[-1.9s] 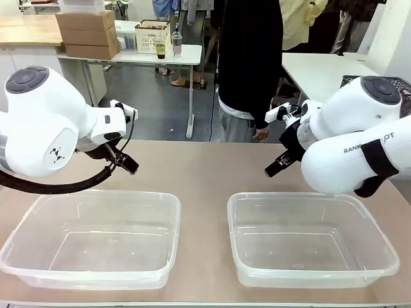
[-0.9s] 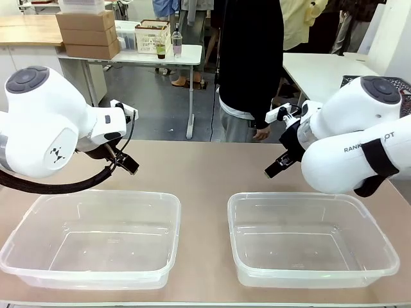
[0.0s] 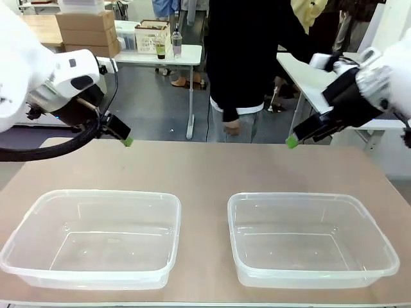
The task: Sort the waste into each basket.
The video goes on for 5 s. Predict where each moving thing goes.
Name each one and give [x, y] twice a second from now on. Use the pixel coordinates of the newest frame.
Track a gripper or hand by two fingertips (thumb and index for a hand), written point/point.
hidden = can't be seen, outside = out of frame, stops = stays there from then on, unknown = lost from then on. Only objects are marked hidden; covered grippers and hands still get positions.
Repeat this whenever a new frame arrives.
dark gray lattice basket: hidden [361, 110] [344, 140] [337, 160] [337, 160] [337, 160] [337, 159] stops
crushed black Pepsi can: hidden hidden [365, 144] [353, 166] [353, 166] [353, 166] [353, 166] hidden hidden hidden hidden
crushed red can: hidden [345, 104] [336, 127] [335, 148] [333, 148] hidden hidden hidden hidden hidden hidden
crushed red can: hidden [383, 114] [346, 146] [331, 169] [331, 169] [331, 169] [331, 169] hidden hidden hidden hidden
small plastic bottle with pink label: hidden hidden hidden [319, 159] [319, 159] hidden hidden hidden hidden hidden [336, 162]
hand on the left: [238, 133]/[231, 135] [213, 137]/[208, 142] [206, 136]/[201, 143] [204, 133]/[200, 139] outside outside outside outside outside outside outside
hand on the right: outside [348, 89]/[358, 87] [344, 114]/[356, 113] [345, 136]/[357, 135] [331, 138]/[340, 139] [322, 148]/[330, 149] [318, 158]/[328, 156] outside outside outside outside
robot's left gripper: [127, 142]/[101, 134] [77, 91]/[77, 109] [68, 86]/[73, 110] [64, 85]/[68, 109] [31, 113]/[16, 124] [43, 153]/[24, 154] [51, 177]/[21, 175] [24, 207]/outside [27, 224]/outside [28, 241]/[0, 240] [22, 240]/[5, 240]
robot's right gripper: [313, 139]/[289, 143] [362, 127]/[361, 97] [359, 132]/[356, 102] [363, 132]/[360, 103] [277, 154]/[257, 138] [220, 184]/[189, 182] [199, 203]/[161, 203] [191, 202]/[153, 204] [201, 227]/[161, 227] [181, 238]/[163, 238] [175, 239]/[169, 240]

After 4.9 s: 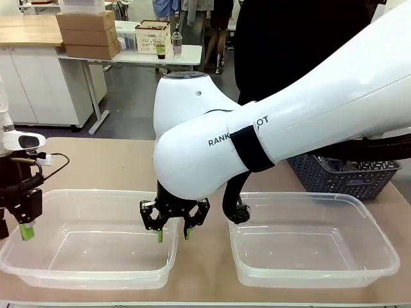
clear plastic bin: [92, 238] [92, 237] [99, 226] [119, 187] [129, 171] [153, 166] [209, 157] [210, 161] [211, 165] [213, 169] [213, 169]
crushed red can: hidden hidden hidden [341, 153] [337, 151] [328, 142] [336, 152] [333, 149] [329, 146] [325, 142] [325, 145]
hand on the left: outside outside [336, 144]/[338, 159] [324, 136]/[323, 147] [318, 128]/[314, 136] [322, 121]/[315, 128] [332, 141]/[326, 154] outside outside outside outside
hand on the right: outside outside [333, 132]/[343, 135] [327, 138]/[345, 146] [322, 140]/[343, 149] [322, 127]/[338, 142] [325, 125]/[339, 145] [327, 129]/[341, 149] [328, 134]/[344, 153] [330, 138]/[346, 157] outside
robot's left gripper: [25, 240]/[1, 239] [19, 240]/[13, 240] [24, 235]/[20, 235] [53, 161]/[49, 162] [52, 170]/[48, 171] [72, 168]/[68, 169] [133, 149]/[129, 150] [145, 153]/[141, 153] stops
robot's right gripper: [183, 238]/[161, 239] [178, 239]/[173, 239] [180, 235]/[178, 235] [211, 180]/[209, 180] [210, 177]/[208, 177] [229, 161]/[227, 161] [281, 155]/[278, 155] [283, 170]/[281, 169] [280, 173]/[278, 173] stops

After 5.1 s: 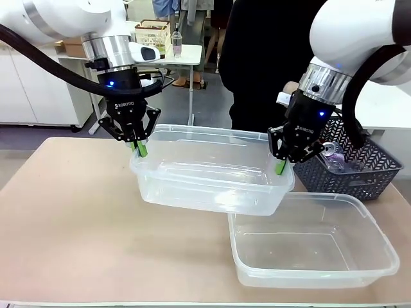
clear plastic bin: [213, 169] [213, 169] [213, 169] [213, 169] [213, 169] [213, 169] [213, 169] [213, 169] [213, 169] [213, 169] [209, 161]
crushed black Pepsi can: hidden hidden [222, 160] [225, 173] [225, 166] [227, 169] [228, 170] [231, 171] [233, 171] [234, 170] [231, 163]
crushed red can: [325, 146] [324, 145] [326, 141] [304, 85] [231, 122] [209, 154] [207, 160] [206, 163] [205, 164] [204, 162] [201, 156]
crushed red can: hidden hidden hidden hidden hidden hidden [266, 89] [256, 132] [253, 168] [257, 173] [253, 166]
hand on the left: outside outside [230, 116]/[222, 126] [299, 76]/[296, 93] [237, 114]/[226, 125] [249, 100]/[243, 111] [261, 88]/[257, 101] [246, 98]/[235, 111] [219, 110]/[210, 121] [181, 103]/[181, 125] [162, 99]/[164, 133]
hand on the right: outside outside [326, 137]/[338, 141] outside [320, 137]/[322, 142] [323, 125]/[328, 130] outside outside outside [261, 124]/[265, 131] [262, 109]/[257, 136]

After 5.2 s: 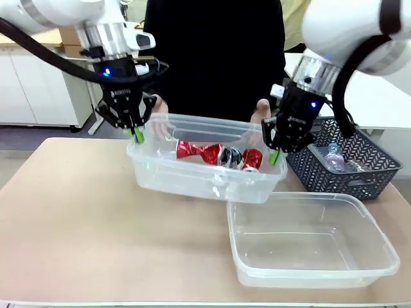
clear plastic bin: [207, 158] [201, 140] [200, 135] [201, 134] [203, 132] [202, 135] [202, 136] [202, 136] [202, 131] [175, 109] [83, 119]
crushed black Pepsi can: [229, 160] [221, 141] [219, 136] [220, 136] [223, 133] [222, 136] [222, 136] [222, 137] [222, 130] hidden [92, 118]
crushed red can: [200, 152] [194, 136] [193, 132] [194, 130] [197, 129] [196, 133] [196, 133] [196, 133] [196, 128] [175, 103] [106, 119]
crushed red can: [251, 162] [240, 143] [238, 139] [239, 138] [242, 134] [240, 137] [240, 137] [240, 137] [240, 132] hidden [95, 137]
hand on the left: [156, 98]/[159, 136] [154, 96]/[156, 132] [155, 94]/[156, 129] [156, 92]/[157, 127] [158, 94]/[159, 129] [157, 98]/[159, 132] [158, 98]/[160, 132] [158, 98]/[160, 132] [156, 101]/[159, 128] [109, 89]/[110, 116] outside
hand on the right: [262, 102]/[253, 138] [252, 103]/[244, 131] [251, 104]/[242, 130] [252, 104]/[243, 129] [253, 102]/[245, 127] [251, 104]/[244, 128] [251, 104]/[244, 129] [251, 105]/[244, 129] [250, 98]/[244, 124] [233, 94]/[230, 113] [171, 116]/[182, 122]
robot's left gripper: [141, 140]/[138, 141] [143, 121]/[139, 122] [142, 121]/[138, 122] [143, 121]/[136, 122] [149, 117]/[129, 120] [151, 95]/[120, 104] [151, 105]/[121, 117] [152, 101]/[122, 113] [204, 137]/[163, 146] [248, 188]/[202, 195] [255, 209]/[212, 215]
robot's right gripper: [273, 162]/[271, 162] [258, 136]/[256, 136] [257, 140]/[255, 139] [259, 140]/[254, 138] [266, 124]/[252, 118] [283, 114]/[259, 101] [286, 117]/[261, 101] [285, 116]/[261, 100] [372, 140]/[341, 136] outside/[391, 167] outside/[385, 203]

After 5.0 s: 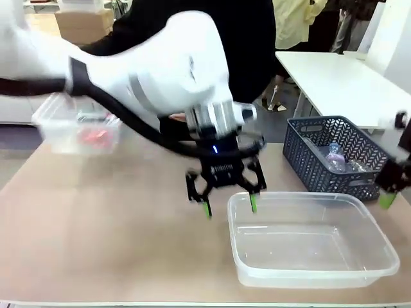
clear plastic bin: [83, 119] [53, 154] stops
clear plastic bin: [310, 239] [310, 239] [310, 239] [310, 239] [308, 236] [294, 221] [281, 205] [241, 184] [207, 179] [209, 178] [210, 179]
crushed black Pepsi can: [92, 118] [62, 160] stops
crushed red can: [106, 119] [87, 146] stops
crushed red can: [95, 137] [49, 179] stops
clear plastic cup: [356, 169] [356, 169] hidden hidden hidden hidden hidden [355, 169] [349, 168] stops
hand on the left: outside outside outside outside [261, 98]/[266, 107] [290, 111]/[291, 121] [319, 124]/[315, 135] [323, 123]/[319, 134] [327, 132]/[327, 149] [328, 128]/[332, 152] [302, 108]/[305, 126]
hand on the right: [171, 116]/[182, 122] [256, 141]/[262, 144] [253, 137]/[258, 142] [283, 124]/[288, 131] [328, 105]/[334, 114] outside outside outside [330, 156]/[356, 167] [338, 157]/[358, 163] outside
robot's left gripper: [255, 209]/[212, 215] [258, 239]/[220, 243] [259, 231]/[221, 237] [250, 234]/[230, 237] [249, 232]/[233, 235] [236, 232]/[235, 233] [227, 213]/[225, 213] [159, 175]/[157, 175] [133, 174]/[131, 175] stops
robot's right gripper: outside/[385, 203] [409, 218]/[368, 215] [380, 223]/[344, 221] [366, 231]/[355, 231] [364, 231]/[362, 231] [371, 231]/[369, 231] [382, 222]/[380, 222] [309, 176]/[307, 175] [276, 171]/[274, 171] [279, 169]/[277, 169] [279, 169]/[277, 169]

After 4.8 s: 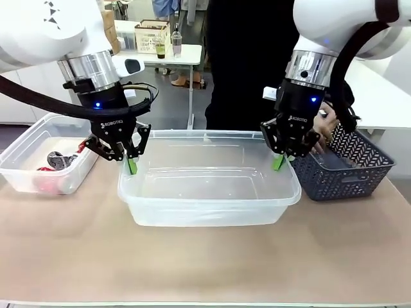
small plastic bottle with pink label: hidden [275, 104] [215, 133] [177, 164] [230, 201] [232, 203] [232, 205] [232, 208] [232, 209] [232, 209] [232, 206]
clear plastic cup: [347, 167] [344, 167] [342, 164] hidden [216, 73] [212, 166] [228, 171] [244, 177] [245, 173] [244, 168] [242, 165]
large clear plastic bottle: [323, 158] [324, 158] [324, 158] [324, 158] [324, 158] [326, 149] [273, 146] [220, 143] [207, 162] [205, 176] [205, 174]
hand on the left: [326, 119]/[328, 137] [266, 93]/[270, 110] [213, 119]/[209, 136] [251, 81]/[252, 103] [227, 69]/[213, 98] [207, 130]/[196, 134] [208, 123]/[193, 127] [209, 117]/[190, 121] [190, 110]/[186, 117] [167, 117]/[178, 117] [155, 101]/[160, 125]
hand on the right: outside [314, 128]/[319, 133] [329, 158]/[356, 166] outside [320, 133]/[333, 144] [317, 144]/[334, 144] [291, 121]/[299, 129] [264, 98]/[263, 114] [247, 97]/[245, 108] [231, 96]/[229, 102] [244, 95]/[243, 121]

